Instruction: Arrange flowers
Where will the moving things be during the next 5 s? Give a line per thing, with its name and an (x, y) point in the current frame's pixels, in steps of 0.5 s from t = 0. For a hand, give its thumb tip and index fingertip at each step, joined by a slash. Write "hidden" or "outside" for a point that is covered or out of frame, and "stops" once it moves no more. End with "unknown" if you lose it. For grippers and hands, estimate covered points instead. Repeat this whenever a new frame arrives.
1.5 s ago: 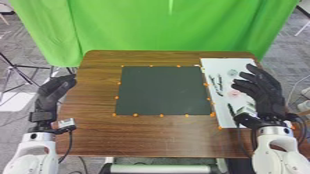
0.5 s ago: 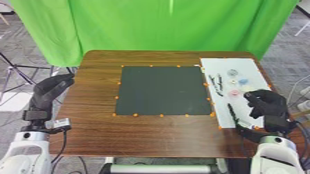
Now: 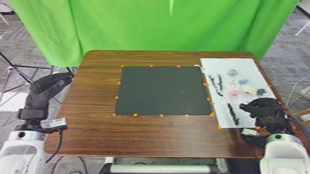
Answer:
single dark green leafy sprig: (233, 114) (233, 114) (233, 114) (232, 114) (231, 113) (225, 112) (208, 100) (191, 88) (169, 88) (142, 98) (136, 99)
left robot hand: (71, 80)/(72, 73) (71, 81)/(73, 75) (72, 82)/(73, 76) (73, 83)/(73, 76) (73, 84)/(74, 76) (74, 84)/(74, 77) (60, 75)/(61, 68) (47, 66)/(48, 60) (45, 66)/(46, 61) (51, 73)/(53, 67) (60, 79)/(61, 73)
right robot hand: (251, 116)/(240, 106) (246, 118)/(238, 112) (242, 120)/(235, 118) (239, 123)/(232, 123) (237, 124)/(232, 123) (234, 122)/(230, 120) (218, 110)/(214, 108) (201, 97)/(197, 95) (179, 97)/(175, 95) (153, 105)/(150, 102) (144, 108)/(140, 105)

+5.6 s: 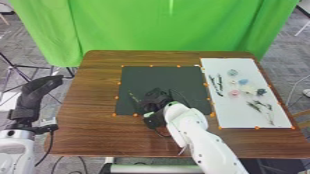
left robot hand: (62, 82)/(63, 76) (62, 80)/(63, 75) (62, 80)/(63, 75) (63, 81)/(63, 75) (63, 81)/(64, 75) (64, 82)/(65, 76) (66, 84)/(67, 78) (68, 87)/(69, 80) (70, 89)/(71, 83) (71, 91)/(73, 85) (73, 92)/(74, 86)
right robot hand: (143, 109)/(139, 106) (141, 109)/(137, 106) (145, 110)/(140, 106) (148, 110)/(143, 106) (144, 112)/(139, 109) (158, 112)/(152, 108) (199, 108)/(190, 103) (239, 105)/(229, 97) (268, 106)/(255, 98) (274, 113)/(260, 107) (276, 112)/(264, 106)

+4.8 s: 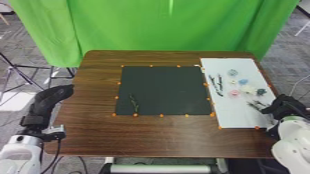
branched light green sprig: (262, 111) (262, 111) (262, 111) (259, 108) (243, 97) (218, 87) (174, 93) (164, 99) (155, 98) stops
left robot hand: (73, 91)/(74, 86) (74, 92)/(75, 86) (75, 92)/(76, 86) (76, 92)/(77, 86) (76, 92)/(77, 86) (77, 93)/(78, 87) (80, 95)/(81, 89) (82, 97)/(83, 90) (84, 98)/(86, 91) stops
right robot hand: (274, 117)/(262, 111) (278, 105)/(267, 99) (277, 110)/(261, 105) (269, 113)/(256, 108) (253, 102)/(242, 97) (227, 93)/(220, 88) (182, 99)/(178, 94) (170, 103)/(166, 98) (163, 103)/(158, 97) (162, 101)/(157, 95) (161, 101)/(153, 92)

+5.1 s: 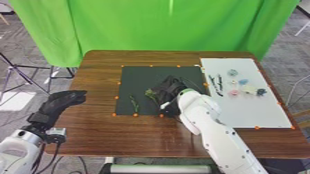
forked dark green sprig: (217, 85) (217, 85) hidden hidden (217, 85) (217, 85) (217, 86) (215, 87) (214, 88) stops
left robot hand: (85, 98)/(87, 91) (86, 98)/(88, 91) (87, 99)/(88, 92) (87, 99)/(89, 92) (88, 99)/(89, 93) (73, 87)/(73, 80) (66, 83)/(64, 76) (66, 84)/(66, 77) stops
right robot hand: (160, 101)/(152, 91) (160, 101)/(150, 86) (175, 89)/(162, 74) (189, 81)/(177, 70) (206, 84)/(194, 74) (219, 93)/(207, 83) (220, 98)/(213, 91) (217, 99)/(211, 96) (213, 101)/(208, 98) (213, 99)/(208, 96) (215, 95)/(210, 92)

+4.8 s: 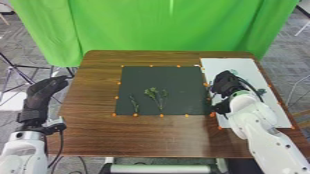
forked dark green sprig: (212, 89) (211, 89) (210, 88) hidden hidden hidden hidden hidden hidden (208, 86) (201, 78)
right robot hand: (217, 94)/(212, 90) (213, 97)/(208, 93) (209, 100)/(204, 96) (206, 100)/(202, 97) (212, 101)/(208, 97) (213, 100)/(209, 97) (213, 100)/(208, 96) (212, 100)/(208, 96) (213, 99)/(208, 95) (209, 95)/(205, 92) (202, 82)/(198, 79)

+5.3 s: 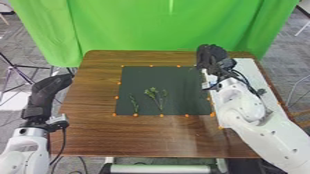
forked dark green sprig: (197, 71) (186, 75) (183, 89) (184, 97) (184, 100) stops
right robot hand: (201, 70)/(197, 67) (191, 77)/(186, 73) (186, 92)/(182, 87) (188, 106)/(184, 101) (187, 111)/(183, 105) (187, 112)/(182, 107) (188, 111)/(182, 106) (192, 107)/(185, 101) (214, 90)/(214, 81) (234, 79)/(239, 69) (232, 88)/(236, 79)

